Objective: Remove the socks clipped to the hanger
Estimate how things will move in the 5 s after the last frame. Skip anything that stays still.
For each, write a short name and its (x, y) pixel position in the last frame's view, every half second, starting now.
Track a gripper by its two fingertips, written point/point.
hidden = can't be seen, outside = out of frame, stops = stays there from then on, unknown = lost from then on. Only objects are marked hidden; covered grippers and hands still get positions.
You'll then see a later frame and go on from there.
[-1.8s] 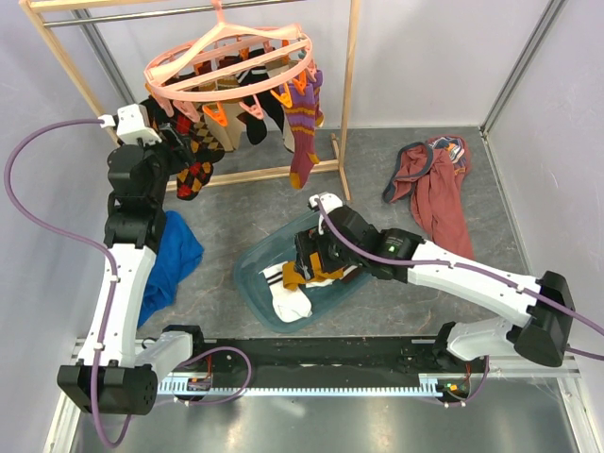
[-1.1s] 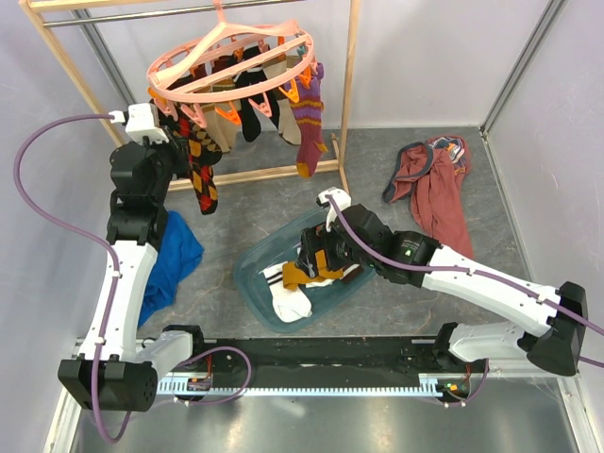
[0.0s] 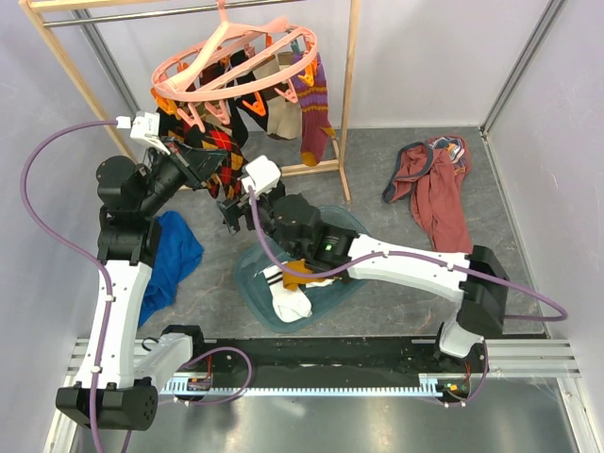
red and black argyle sock: (219, 159) (227, 167) (227, 166) (225, 164) (224, 164) (226, 173) (240, 204) (267, 246) (290, 272) (279, 275) (279, 275)
robot's left gripper: (224, 150)/(224, 150) (228, 153)/(228, 153) (200, 145)/(217, 141) (171, 129)/(192, 120) (167, 117)/(187, 108) (176, 110)/(183, 107) (185, 106)/(185, 106) (192, 121)/(202, 120) (179, 156)/(197, 154) (170, 152)/(191, 149) (190, 148)/(190, 148)
robot's right gripper: (220, 200)/(251, 179) (236, 177)/(236, 177) (237, 176)/(237, 176) (234, 177)/(234, 177) (232, 178)/(232, 178) (231, 179)/(231, 179) (238, 190)/(238, 190) (272, 235)/(272, 235) (295, 254)/(304, 250) (301, 250)/(333, 238) (300, 248)/(332, 236)

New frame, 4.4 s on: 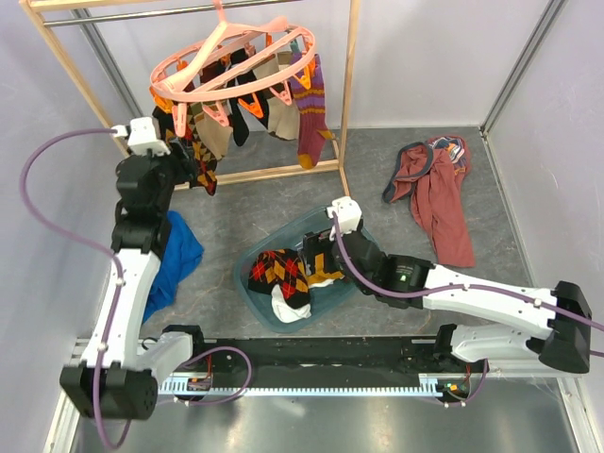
red and black argyle sock: (191, 151) (188, 147) (206, 155) (214, 161) (219, 166) (218, 163) (218, 162) (219, 162) (224, 172) (240, 202) (276, 251)
brown and tan checkered sock: (194, 139) (194, 135) (187, 137) (193, 145) (195, 146) (196, 148) (196, 150) (196, 150) (196, 148) (198, 150) (202, 158)
brown and tan checkered sock: (188, 134) (185, 131) (180, 132) (186, 141) (188, 142) (190, 143) (191, 144) (191, 144) (190, 143) (190, 144) (193, 149)
robot's left gripper: (169, 152)/(190, 148) (190, 148)/(190, 148) (210, 155)/(210, 155) (230, 169)/(230, 169) (217, 164)/(224, 163) (176, 123)/(188, 118) (169, 124)/(189, 113) (168, 117)/(187, 106) (174, 110)/(185, 104) (182, 104)/(182, 104) (182, 122)/(198, 119)
robot's right gripper: (301, 250)/(332, 238) (300, 249)/(332, 236) (272, 231)/(302, 212) (225, 204)/(254, 176) (233, 186)/(233, 186) (233, 183)/(233, 183) (232, 184)/(232, 184) (233, 183)/(233, 183) (232, 184)/(232, 184) (237, 191)/(237, 191) (278, 245)/(289, 238)

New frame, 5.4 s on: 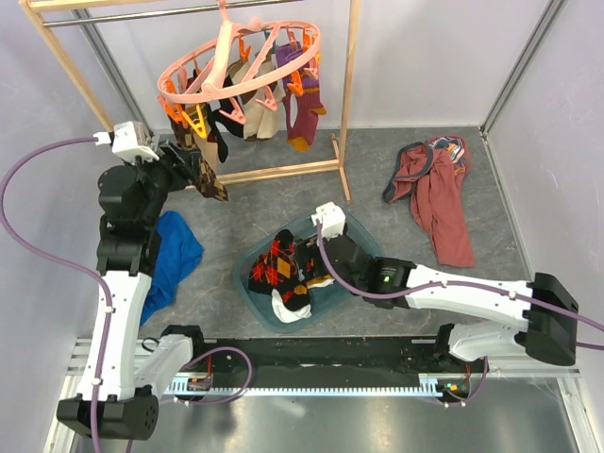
brown and tan checkered sock: (203, 159) (206, 158) (216, 165) (222, 166) (223, 166) (226, 165) (226, 164) (226, 164) (227, 165) (227, 164) (232, 170)
brown and tan checkered sock: (191, 147) (193, 145) (197, 154) (199, 157) stops
robot's left gripper: (174, 153)/(196, 148) (196, 148)/(196, 148) (212, 154)/(212, 154) (224, 162)/(224, 162) (219, 159)/(229, 159) (178, 132)/(193, 128) (176, 121)/(190, 115) (177, 117)/(192, 111) (182, 117)/(198, 110) (184, 111)/(197, 106) (189, 108)/(192, 107)
robot's right gripper: (293, 255)/(321, 242) (297, 250)/(326, 237) (274, 228)/(303, 209) (220, 204)/(247, 181) (237, 181)/(237, 181) stops

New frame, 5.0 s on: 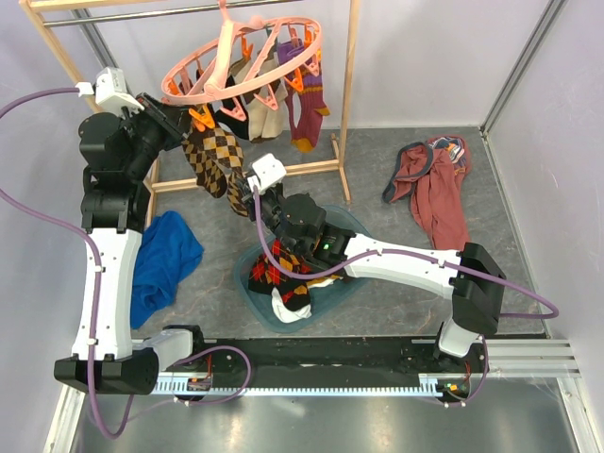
brown and tan checkered sock: (229, 166) (254, 209) (279, 262) (278, 267) stops
brown and tan checkered sock: (202, 155) (203, 156) (207, 157) (192, 152) (189, 143) (187, 137) (183, 132) (177, 137) (168, 140) (193, 140) (187, 143)
pink round clip hanger: (242, 60) (243, 60) (247, 58) (236, 61) (230, 63) (224, 64) (223, 64) (229, 63) stops
robot's left gripper: (189, 108)/(192, 107) (190, 110)/(192, 108) (193, 119)/(203, 116) (179, 143)/(196, 139) (154, 158)/(175, 150) (154, 148)/(176, 142) (171, 136)/(190, 134) (164, 132)/(184, 128) (142, 141)/(167, 134) (143, 141)/(169, 137) (175, 137)/(175, 137)
robot's right gripper: (239, 177)/(239, 177) (255, 194)/(255, 194) (291, 251)/(294, 249) (303, 256)/(331, 247) (306, 251)/(336, 241) (310, 250)/(339, 239) (310, 253)/(339, 238) (306, 252)/(335, 235) (305, 250)/(334, 232) (308, 250)/(336, 232) (310, 251)/(338, 232)

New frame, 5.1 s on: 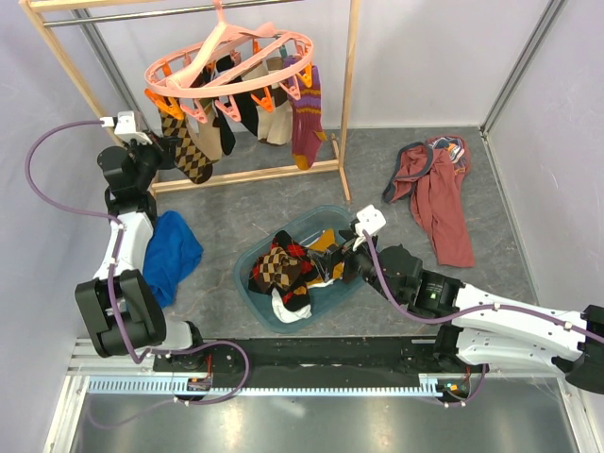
brown and tan checkered sock: (186, 143) (192, 149) (205, 165) (213, 163) (216, 162) (217, 162) (217, 162) (218, 163) (233, 198) (259, 234) (290, 257)
pink round clip hanger: (228, 63) (227, 63) (243, 60) (249, 58) (249, 58) (247, 58) (246, 59) (246, 58) (247, 58) (244, 59) (232, 63)
robot's left gripper: (175, 137)/(175, 137) (191, 149)/(191, 149) (212, 170)/(212, 170) (230, 180)/(230, 180) (227, 180)/(232, 178) (189, 136)/(201, 130) (173, 117)/(185, 109) (181, 114)/(192, 107) (186, 105)/(186, 105) (180, 130)/(196, 122) (190, 188)/(213, 181)
robot's right gripper: (310, 251)/(338, 232) (302, 237)/(332, 219) (248, 200)/(280, 177) (221, 214)/(248, 189) (231, 192)/(231, 192) (237, 188)/(237, 188) (237, 188)/(237, 188) (237, 189)/(237, 189) (241, 194)/(241, 194) (259, 219)/(261, 217) (294, 246)/(312, 235)

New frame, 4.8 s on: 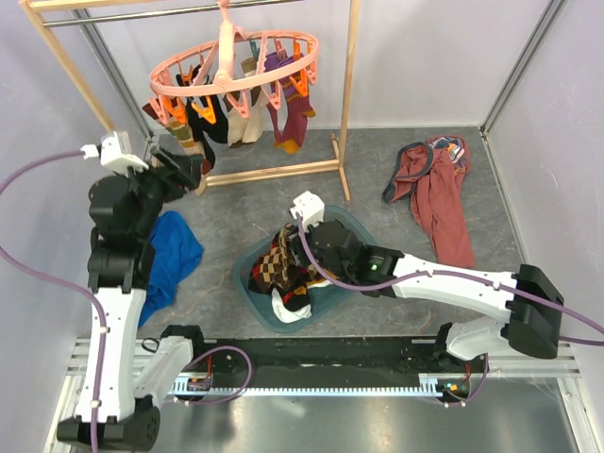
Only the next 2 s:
brown and tan checkered sock: (286, 254) (298, 263) (306, 270) stops
pink round clip hanger: (234, 62) (229, 63) stops
robot's left gripper: (176, 164)/(199, 154) (219, 214)/(239, 213) (236, 220)/(255, 227) (236, 220)/(254, 228) (240, 224)/(259, 237)
robot's right gripper: (285, 241)/(293, 234) (301, 247)/(331, 232) (292, 240)/(325, 228) (294, 267)/(324, 256) (313, 233)/(346, 226)

